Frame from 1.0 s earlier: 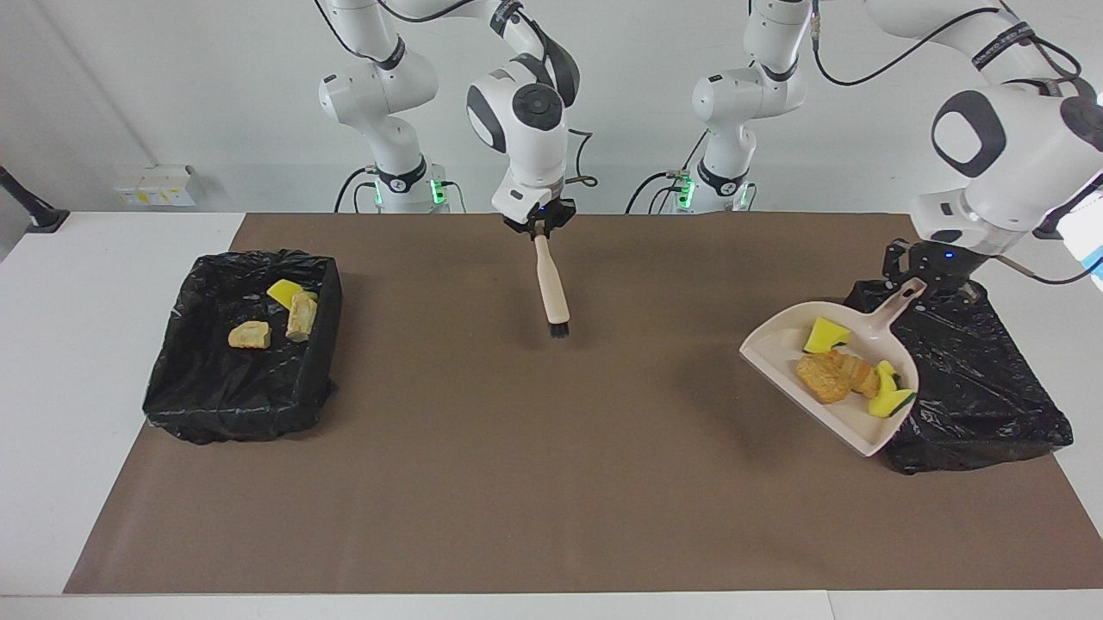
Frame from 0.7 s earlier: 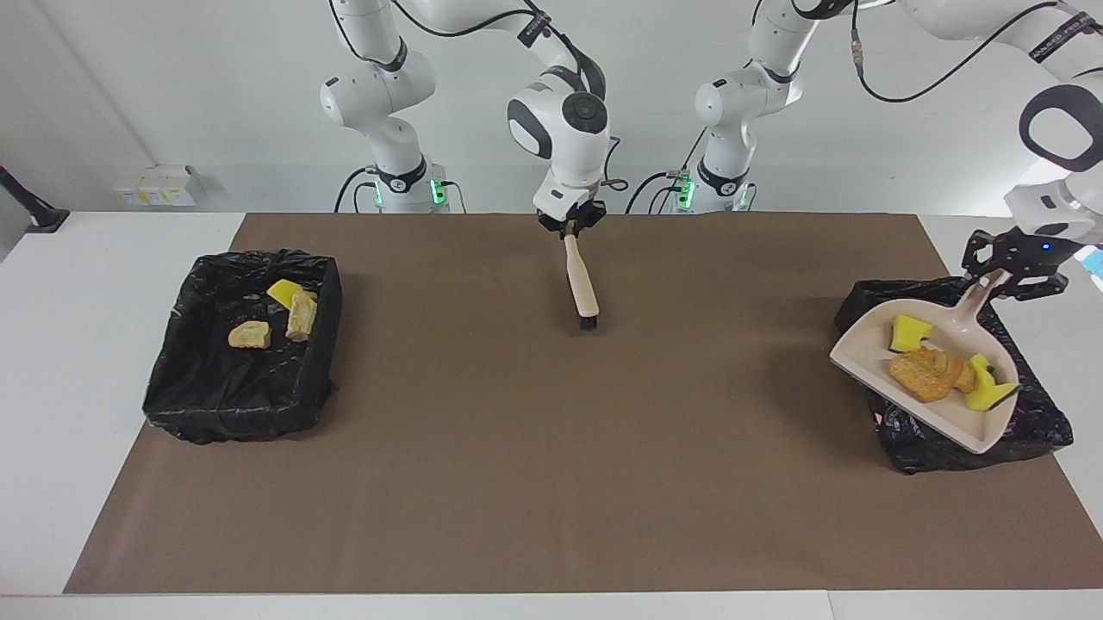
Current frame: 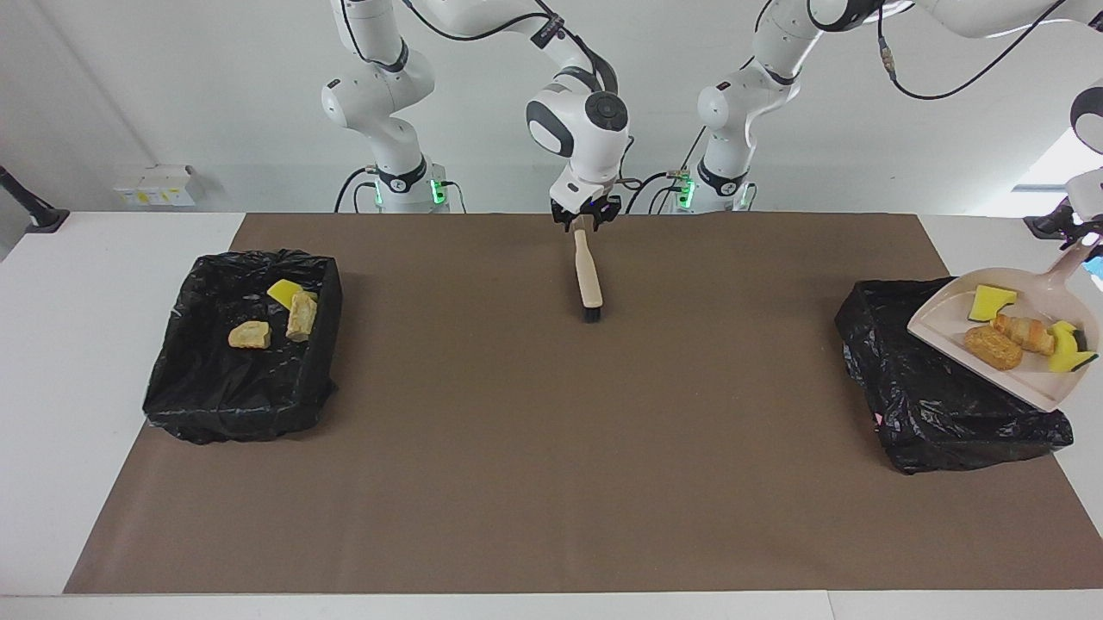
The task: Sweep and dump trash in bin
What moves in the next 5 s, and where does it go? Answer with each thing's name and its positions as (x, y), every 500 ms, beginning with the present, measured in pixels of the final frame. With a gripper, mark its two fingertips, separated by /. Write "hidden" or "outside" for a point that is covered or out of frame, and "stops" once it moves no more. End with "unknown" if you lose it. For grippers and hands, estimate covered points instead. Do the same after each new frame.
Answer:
beige dustpan: (1010, 331) (1003, 327) (1020, 310) (1035, 314) (1047, 317) (1035, 319) (995, 321) (918, 334) (817, 353) (675, 392) (628, 401)
yellow and green sponge piece: (991, 303) (981, 301) (994, 289) (993, 301) (983, 321) (977, 331) hidden hidden (941, 360) stops
yellow and green sponge piece: (1069, 350) (1012, 362) (971, 380) (973, 377) (974, 375) (974, 375) hidden (974, 375) stops
brown oval bread piece: (993, 348) (929, 363) (919, 382) (919, 382) (919, 382) (919, 382) (919, 382) hidden (919, 382) stops
small golden croissant: (1025, 332) (977, 343) (907, 350) (908, 350) (908, 350) (908, 350) hidden hidden (905, 348) stops
robot's left gripper: (1072, 246)/(1092, 255) (1096, 243)/outside outside outside outside outside (1101, 203)/outside (965, 222)/(990, 227) (787, 261)/(808, 264) (658, 304)/(676, 305) (587, 329)/(604, 331)
robot's right gripper: (569, 230)/(592, 229) (545, 221)/(588, 219) (471, 228)/(522, 219) (365, 255)/(421, 242) (289, 261)/(349, 256) (259, 244)/(320, 245) stops

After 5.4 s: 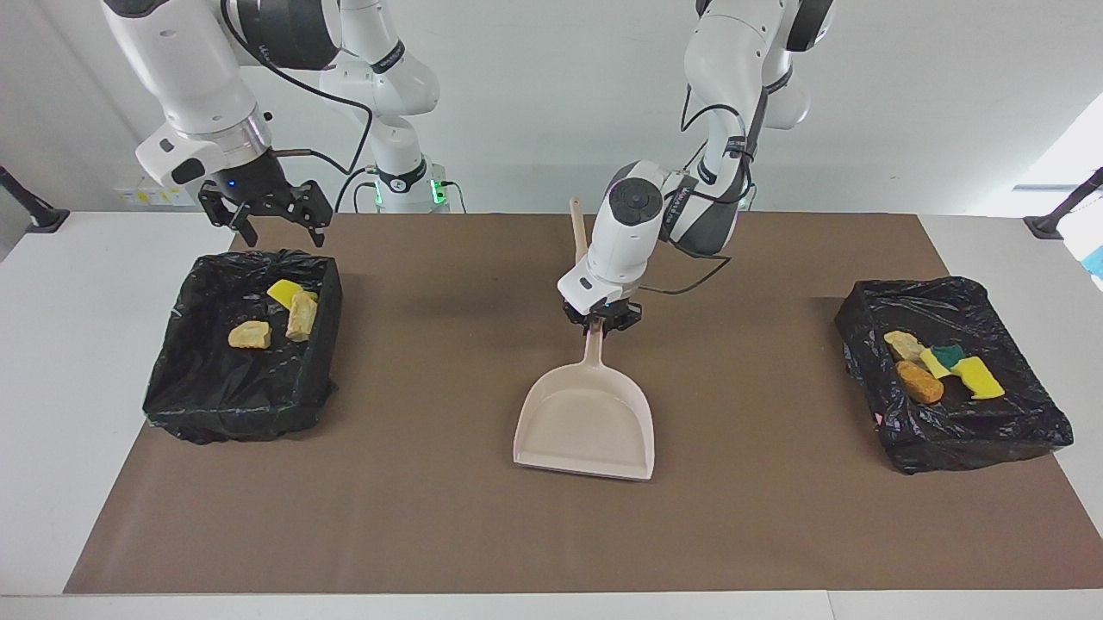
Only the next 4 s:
robot's left gripper: (585, 333)/(601, 335) (577, 333)/(611, 337) (639, 344)/(687, 345) (744, 339)/(794, 344) (823, 299)/(878, 307) (847, 203)/(907, 212) (843, 186)/(902, 191) stops

